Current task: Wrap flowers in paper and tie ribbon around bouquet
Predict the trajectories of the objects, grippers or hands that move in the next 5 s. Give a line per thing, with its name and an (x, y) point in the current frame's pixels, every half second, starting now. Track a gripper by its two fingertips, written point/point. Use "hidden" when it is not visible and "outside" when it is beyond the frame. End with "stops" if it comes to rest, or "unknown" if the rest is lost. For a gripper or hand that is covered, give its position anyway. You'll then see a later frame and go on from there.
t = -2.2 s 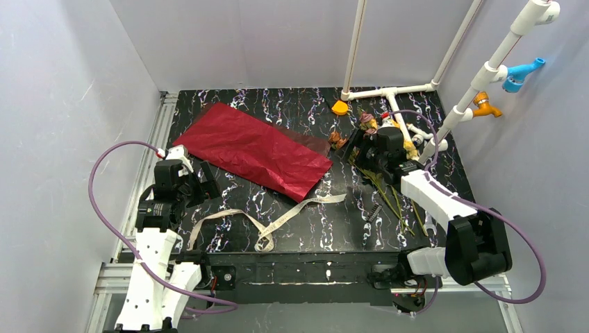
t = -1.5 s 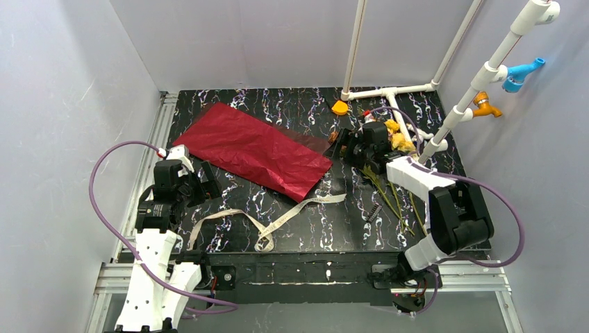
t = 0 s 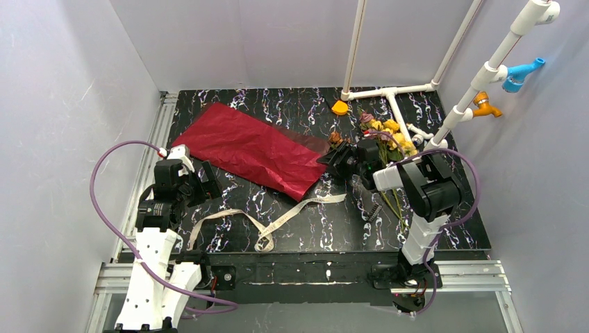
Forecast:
dark red wrapping paper: (252, 151) (251, 151) (249, 151) (247, 153) (245, 166) (246, 168) (248, 169) (249, 173) (251, 181) (252, 189) (250, 196)
left gripper: (204, 163)/(219, 194) (204, 163)/(219, 194) (204, 163)/(218, 194) (202, 162)/(218, 193) (186, 152)/(213, 181) (198, 133)/(230, 159) (212, 120)/(242, 148) (219, 126)/(244, 152) (222, 158)/(235, 172) (223, 185)/(229, 190) (222, 194)/(226, 199)
right gripper: (319, 159)/(330, 174) (315, 157)/(323, 168) (311, 155)/(316, 163) (304, 156)/(307, 161) (272, 183)/(275, 188) (264, 209)/(266, 214) (259, 216)/(262, 221) (254, 223)/(257, 228) (250, 230)/(253, 235) (254, 230)/(257, 238) (283, 209)/(281, 228)

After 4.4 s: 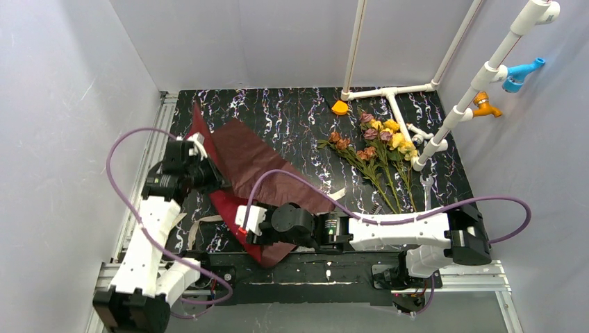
dark red wrapping paper: (253, 188) (251, 194) (248, 201) (247, 204) (247, 204) (248, 197) (256, 188) (265, 179) (275, 169) (270, 166) (266, 167)
left gripper: (224, 182)/(229, 188) (222, 191)/(227, 196) (221, 201)/(225, 205) (220, 205)/(224, 210) (220, 205)/(224, 210) (217, 195)/(221, 200) (218, 191)/(222, 195) (221, 187)/(224, 192) (223, 184)/(227, 190) (214, 160)/(227, 186) (211, 159)/(229, 189)
right gripper: (247, 235)/(250, 240) (275, 215)/(275, 231) (304, 194)/(300, 221) (318, 189)/(311, 220) (309, 216)/(307, 225) (306, 200)/(308, 205) (316, 189)/(319, 193) (329, 182)/(332, 186) (342, 175)/(345, 178) (344, 165)/(347, 168) (340, 167)/(343, 169)

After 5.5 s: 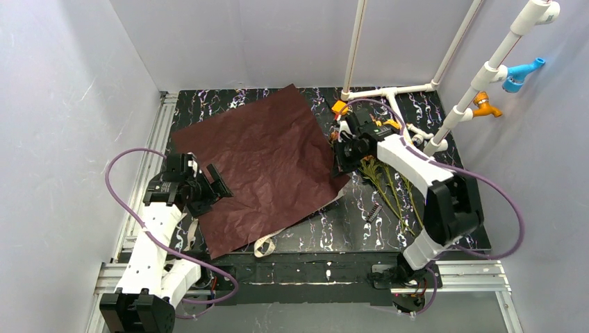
dark red wrapping paper: (262, 168) (271, 159) (271, 160) (271, 158) (274, 154) (274, 156) (271, 167) (270, 177) (268, 181) stops
left gripper: (210, 165)/(230, 195) (204, 166)/(224, 196) (203, 163)/(224, 189) (207, 169)/(229, 191) (227, 198)/(231, 202) (225, 196)/(229, 200) (225, 205)/(228, 209) (217, 209)/(229, 219) (196, 188)/(225, 212) (196, 171)/(220, 198) (198, 171)/(221, 197)
right gripper: (335, 171)/(339, 173) (349, 160)/(354, 161) (349, 155)/(353, 156) (348, 155)/(353, 156) (347, 156)/(351, 157) (346, 158)/(350, 159) (345, 165)/(350, 166) (348, 173)/(353, 174) (345, 168)/(356, 167) (346, 155)/(368, 152) (361, 164)/(379, 163)

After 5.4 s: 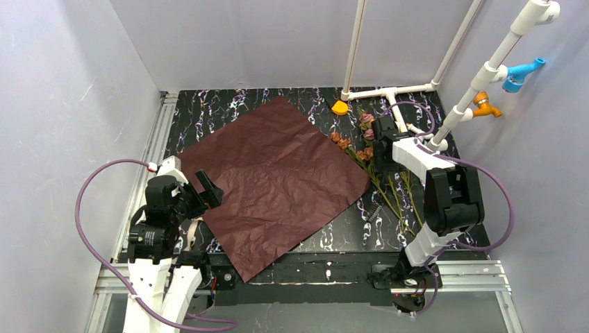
pink flower stem: (381, 161) (380, 160) (380, 122) (353, 90) (298, 95) (284, 105) (279, 117) (275, 124) stops
orange flower stem: (365, 171) (365, 171) (360, 167) (353, 166) (348, 170) stops
right gripper: (375, 171)/(388, 173) (378, 175)/(385, 175) (378, 143)/(383, 143) (350, 111)/(354, 113) (297, 110)/(300, 114) (284, 111)/(287, 118) (279, 112)/(283, 123) (289, 112)/(297, 127) (329, 153)/(350, 155) (340, 180)/(356, 180) (344, 182)/(352, 182)

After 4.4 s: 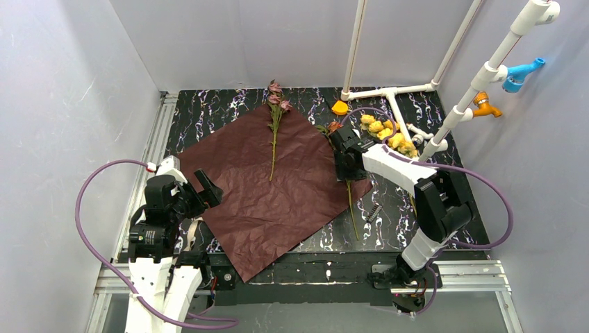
orange flower stem: (347, 171) (347, 171) (347, 170) (346, 165) (323, 141) (297, 123) (285, 122) stops
right gripper: (339, 179)/(358, 179) (344, 182)/(352, 182) (346, 183)/(351, 183) (345, 173)/(351, 173) (324, 150)/(328, 151) (296, 134)/(299, 136) (285, 131)/(288, 135) (284, 130)/(289, 138) (300, 111)/(310, 127) (356, 100)/(373, 115) (376, 136)/(394, 140)

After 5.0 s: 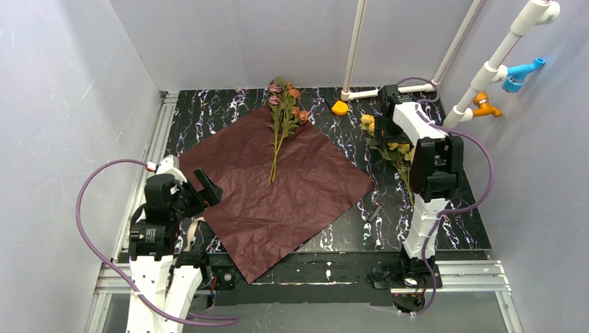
yellow flower stem: (398, 161) (394, 159) (368, 136) (359, 138) (353, 141) (354, 141) (354, 139) (337, 113) (293, 115) (272, 121) (271, 126)
right gripper: (375, 136)/(394, 140) (391, 157)/(397, 158) (367, 132)/(372, 132) (357, 149)/(370, 152) (351, 162)/(368, 167) (355, 154)/(363, 156) (356, 152)/(361, 153) (337, 125)/(341, 126) (294, 129)/(299, 130) (274, 135)/(279, 136) (271, 136)/(283, 137)

